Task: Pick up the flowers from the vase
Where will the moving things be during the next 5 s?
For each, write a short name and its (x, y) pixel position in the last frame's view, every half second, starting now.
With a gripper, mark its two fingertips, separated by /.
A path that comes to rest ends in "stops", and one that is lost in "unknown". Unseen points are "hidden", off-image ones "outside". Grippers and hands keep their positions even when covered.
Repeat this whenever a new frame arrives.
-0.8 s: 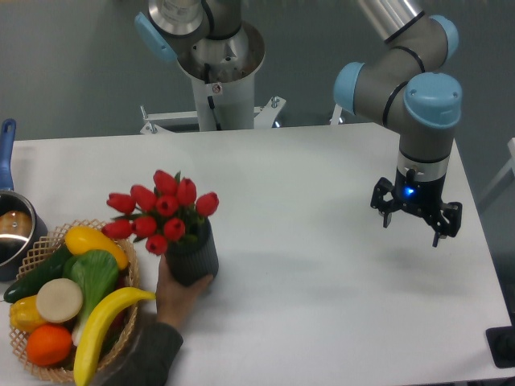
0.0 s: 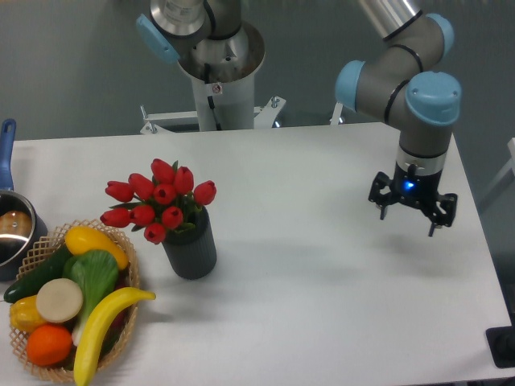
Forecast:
red tulip bouquet: (162, 203) (162, 203) (162, 203) (161, 203) (160, 202) (158, 201) (171, 187) (200, 157) (229, 126) (282, 133) (363, 188)
gripper: (435, 230)/(390, 216) (382, 234)/(338, 216) (310, 239)/(267, 213) (238, 216)/(200, 185) (191, 222)/(159, 186) (164, 216)/(161, 213) (162, 206)/(162, 206) (153, 178)/(153, 178) (193, 143)/(193, 143) (309, 162)/(309, 162) (393, 208)/(393, 208)

